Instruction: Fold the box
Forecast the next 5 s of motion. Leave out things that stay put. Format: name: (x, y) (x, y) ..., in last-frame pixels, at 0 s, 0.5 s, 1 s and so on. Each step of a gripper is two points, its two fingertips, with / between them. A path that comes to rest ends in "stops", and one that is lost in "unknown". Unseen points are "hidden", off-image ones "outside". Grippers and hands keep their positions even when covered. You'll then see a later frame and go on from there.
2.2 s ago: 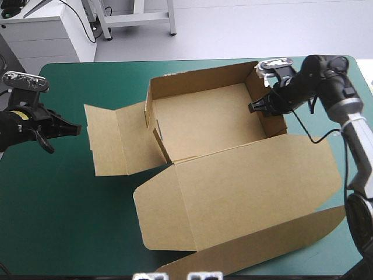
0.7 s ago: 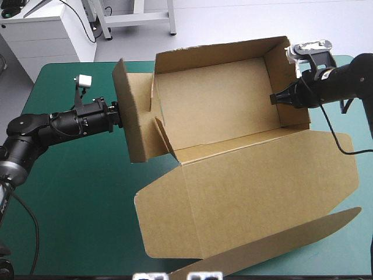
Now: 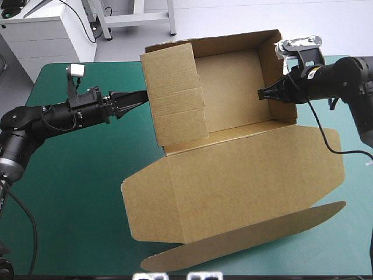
brown cardboard box: (228, 150) (227, 146) (226, 144) (215, 140) (202, 136) (194, 136) (196, 151) (199, 169) (202, 184) stops
left gripper: (149, 94)/(149, 98) (150, 94)/(150, 98) (158, 93)/(159, 98) (157, 91)/(158, 96) (152, 88)/(154, 93) (137, 90)/(142, 92) (140, 104)/(145, 106) (146, 122)/(151, 124) (150, 137)/(157, 139) (144, 134)/(162, 139) (139, 124)/(162, 130)
right gripper: (271, 92)/(276, 90) (270, 89)/(275, 88) (270, 88)/(275, 87) (260, 87)/(265, 86) (249, 86)/(254, 86) (244, 87)/(249, 86) (244, 102)/(248, 102) (245, 121)/(249, 121) (245, 137)/(250, 137) (237, 140)/(253, 137) (229, 135)/(257, 129)

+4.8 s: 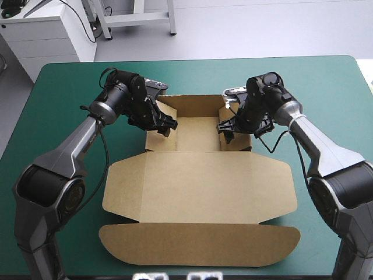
brown cardboard box: (199, 183) (199, 183) (199, 183) (199, 183) (199, 183) (196, 182) (243, 168) (326, 151) (336, 155) (339, 154) (339, 154)
left gripper: (142, 128)/(167, 135) (135, 119)/(155, 124) (103, 115)/(121, 124) (84, 167)/(100, 175) (66, 221)/(80, 230) (66, 222)/(79, 231) (65, 221)/(79, 229) (62, 219)/(76, 227) (63, 217)/(76, 225) (63, 216)/(77, 224) (64, 213)/(77, 221)
right gripper: (228, 142)/(256, 136) (230, 126)/(257, 120) (235, 120)/(261, 114) (231, 127)/(258, 122) (227, 135)/(254, 131) (237, 135)/(245, 133) (283, 122)/(287, 122) (370, 116)/(372, 116) outside outside (348, 76)/(371, 80)

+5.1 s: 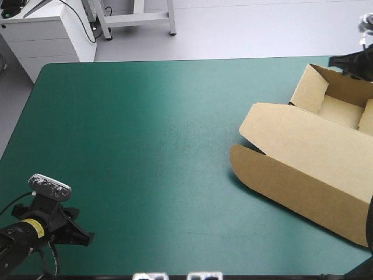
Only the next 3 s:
left gripper: (64, 213)/(78, 221) (65, 212)/(78, 220) (69, 211)/(82, 219) (77, 209)/(90, 218) (85, 209)/(99, 217) (89, 216)/(103, 226) (89, 217)/(103, 226)
right gripper: (348, 76)/(371, 80) (281, 101)/(304, 96) (279, 163)/(299, 153) (291, 198)/(306, 185) (301, 232)/(311, 216) (299, 235)/(305, 221) (299, 235)/(305, 221)

